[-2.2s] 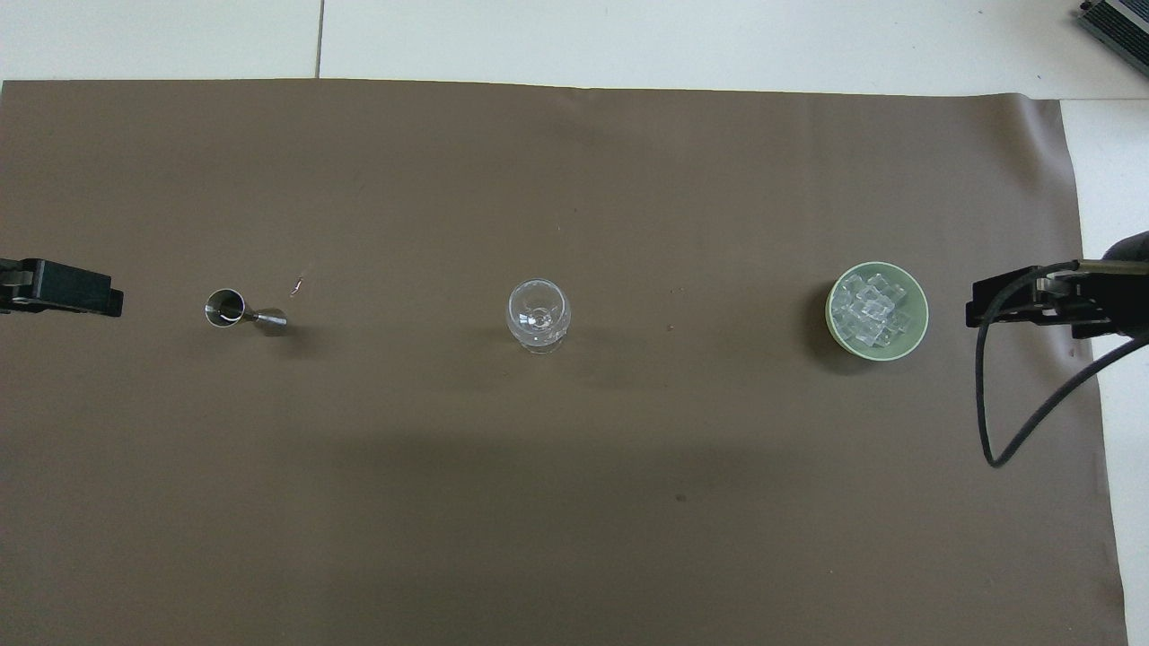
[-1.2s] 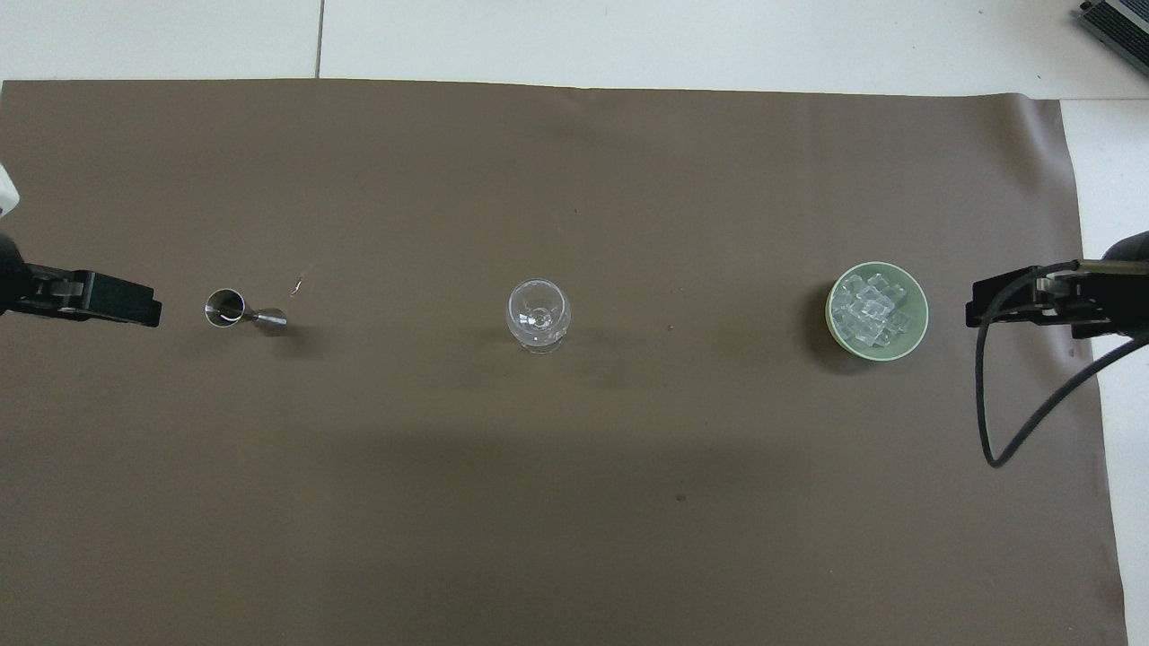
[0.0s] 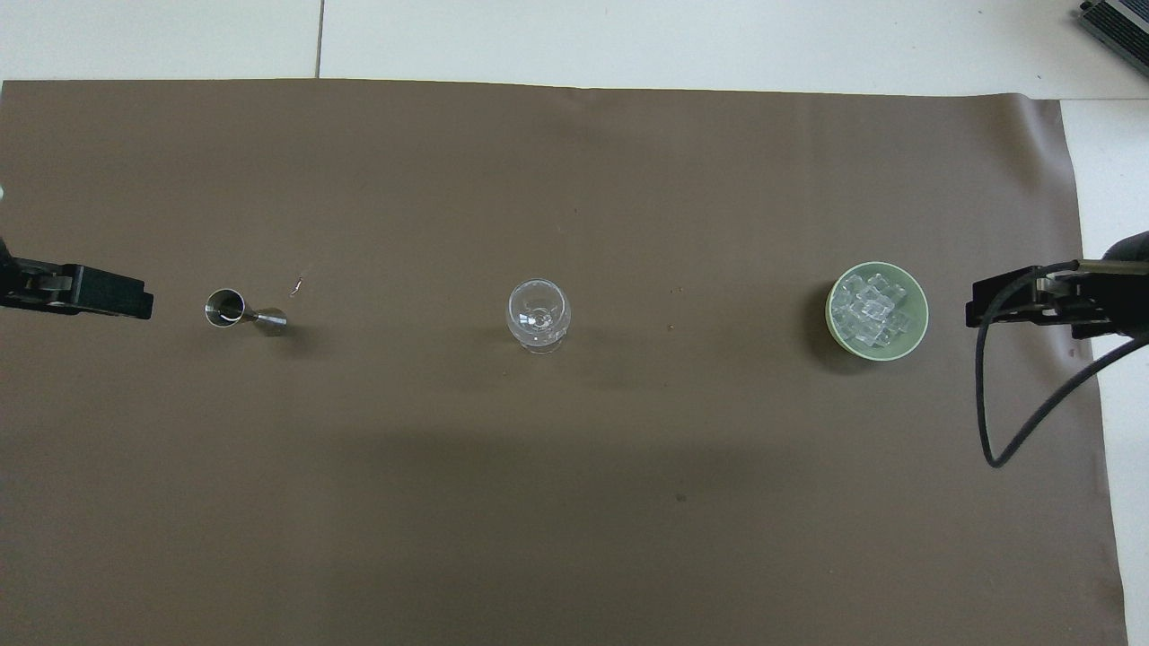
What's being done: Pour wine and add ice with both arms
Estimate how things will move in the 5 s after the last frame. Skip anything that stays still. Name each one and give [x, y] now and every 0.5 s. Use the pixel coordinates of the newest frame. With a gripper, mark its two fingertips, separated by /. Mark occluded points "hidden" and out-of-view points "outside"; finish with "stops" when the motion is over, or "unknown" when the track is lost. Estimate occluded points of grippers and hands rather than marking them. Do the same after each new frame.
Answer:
robot's left gripper: [142, 305]/[40, 299] [142, 306]/[41, 300] [143, 311]/[42, 305] [143, 313]/[42, 307] [143, 314]/[42, 308] [142, 314]/[42, 308] [123, 316]/[19, 310] [124, 303]/[22, 299] [133, 271]/[37, 270] [146, 265]/[59, 273] [179, 244]/[99, 258]

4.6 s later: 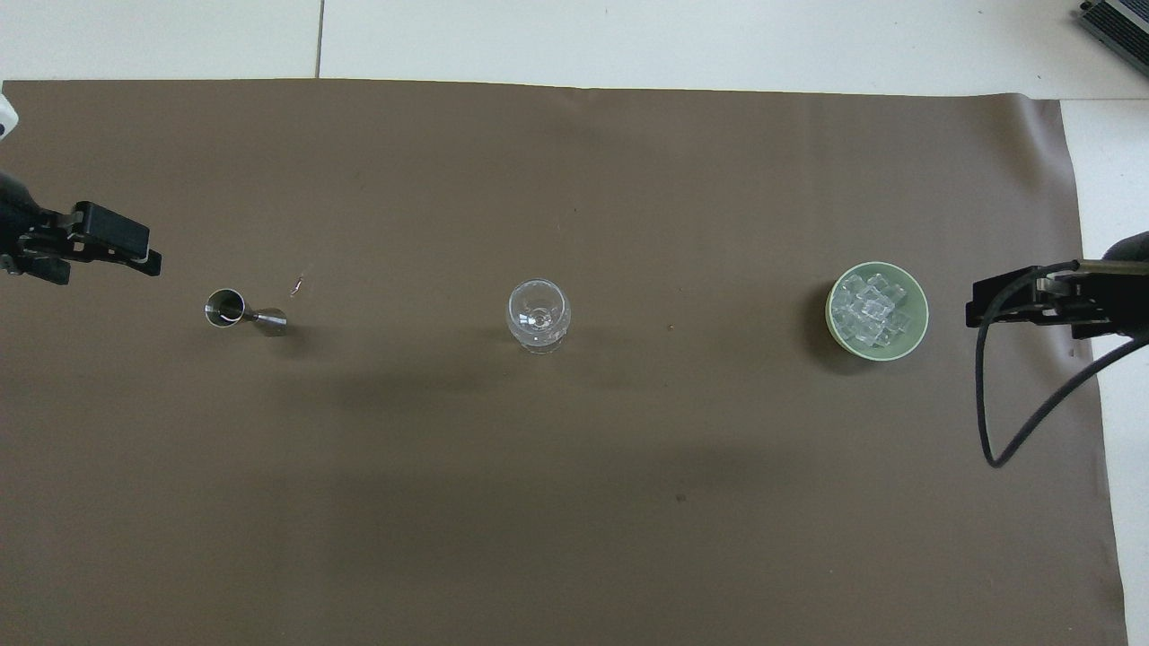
robot's left gripper: [153, 264]/[67, 273] [187, 239]/[108, 255] [190, 229]/[119, 253] [192, 226]/[134, 265] [191, 226]/[146, 280] [178, 234]/[149, 295] [175, 242]/[163, 310] [182, 259]/[182, 327] [203, 278]/[212, 343] [210, 285]/[225, 346] [224, 293]/[241, 353]

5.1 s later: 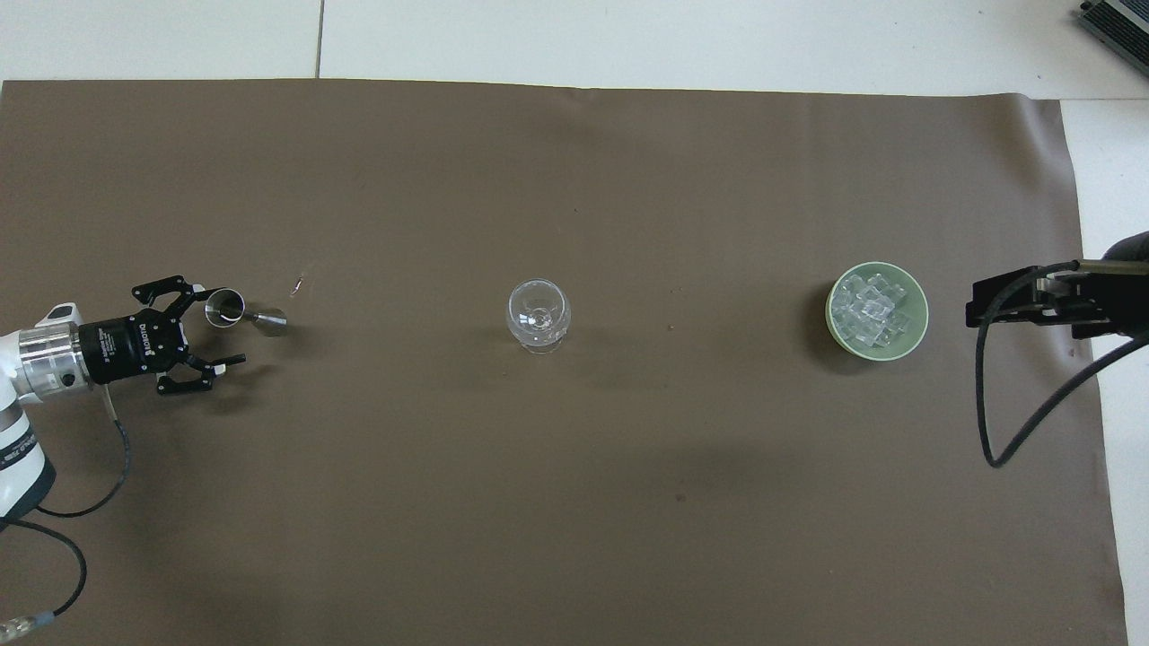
robot's left gripper: [226, 293]/[243, 354] [236, 296]/[254, 355] [237, 292]/[258, 351] [238, 294]/[261, 353] [235, 287]/[261, 345] [236, 287]/[263, 343] [244, 281]/[271, 334] [250, 290]/[276, 341] [248, 289]/[273, 335] [258, 299]/[266, 314] [250, 296]/[257, 308]

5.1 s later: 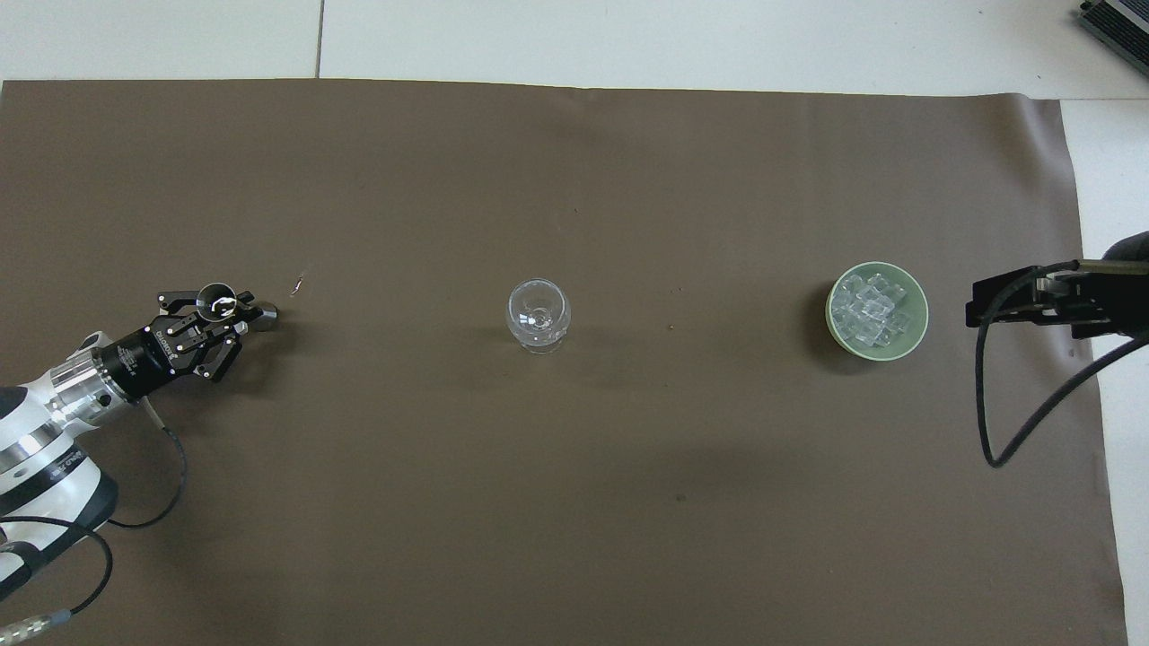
steel jigger: [237, 310] [238, 292] [249, 272] [259, 255] [290, 230] [314, 215] [355, 194] [380, 180] [420, 181] [445, 190] [463, 207]
robot's left gripper: [250, 296]/[258, 307] [253, 283]/[260, 295] [266, 259]/[273, 272] [276, 242]/[282, 255] [307, 220]/[314, 233] [330, 206]/[338, 220] [371, 187]/[380, 200] [394, 170]/[404, 184] [427, 174]/[439, 188] [448, 181]/[459, 197] [461, 189]/[471, 206]

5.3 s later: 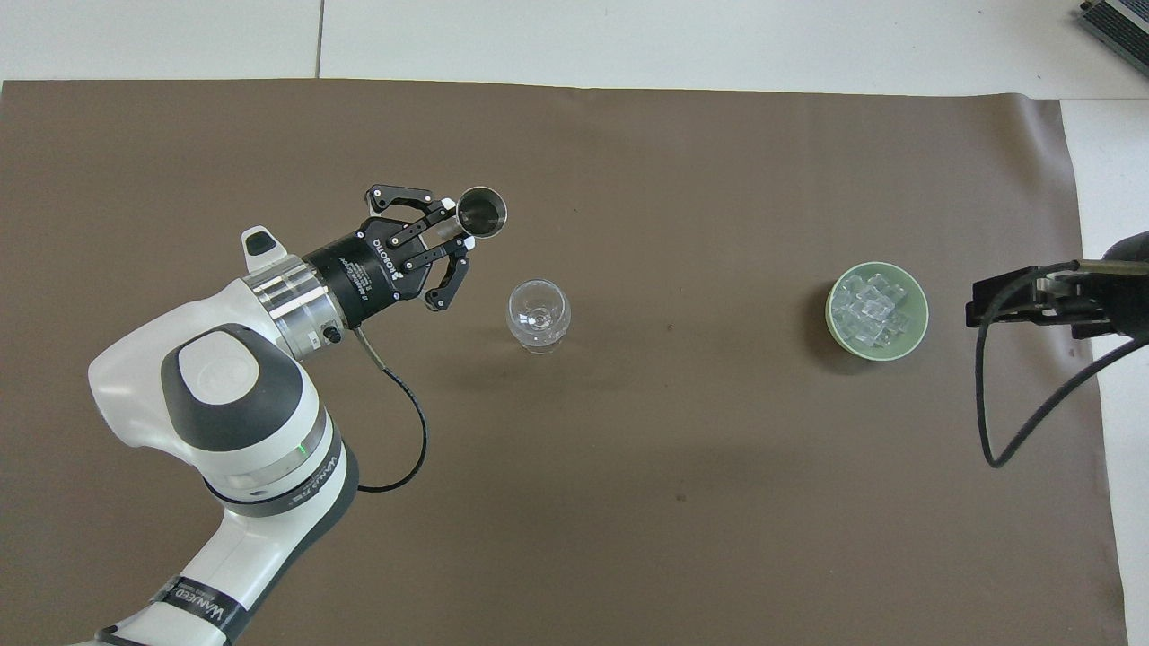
steel jigger: [474, 217] [492, 237] [501, 249] [505, 257] [504, 264] [500, 265] [501, 271] [498, 272] [497, 272] [502, 276] [504, 278]
robot's left gripper: [475, 200]/[484, 217] [493, 219]/[500, 236] [501, 227]/[506, 243] [502, 233]/[506, 249] [503, 238]/[505, 252] [499, 239]/[499, 253] [511, 252]/[509, 264] [503, 250]/[499, 261] [502, 252]/[497, 262] [511, 258]/[505, 267] [514, 257]/[506, 266]

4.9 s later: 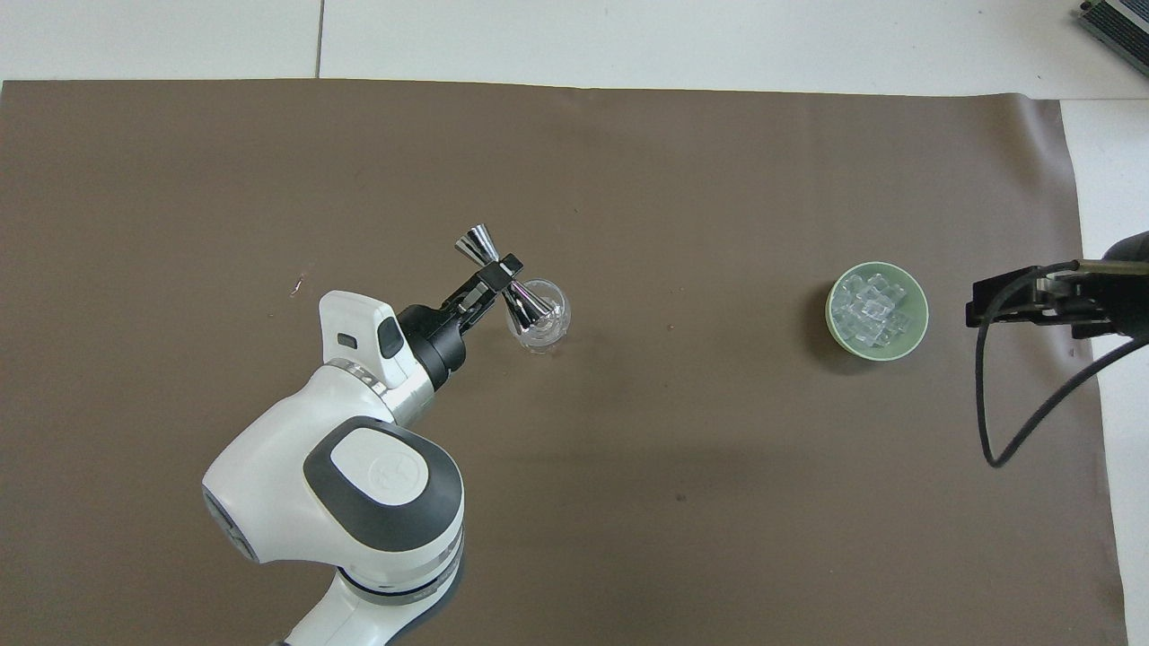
steel jigger: [505, 278] [503, 276] [503, 270] [501, 264] [478, 250] [452, 233] [429, 214] [387, 196] [327, 171] [291, 176] [261, 188]
robot's left gripper: [513, 258]/[506, 266] [511, 255]/[503, 263] [511, 249]/[502, 257] [509, 243]/[504, 254] [488, 229]/[487, 242] [444, 205]/[450, 220] [419, 190]/[429, 206] [386, 180]/[398, 195] [330, 164]/[344, 177] [311, 166]/[324, 179] [266, 182]/[276, 196]

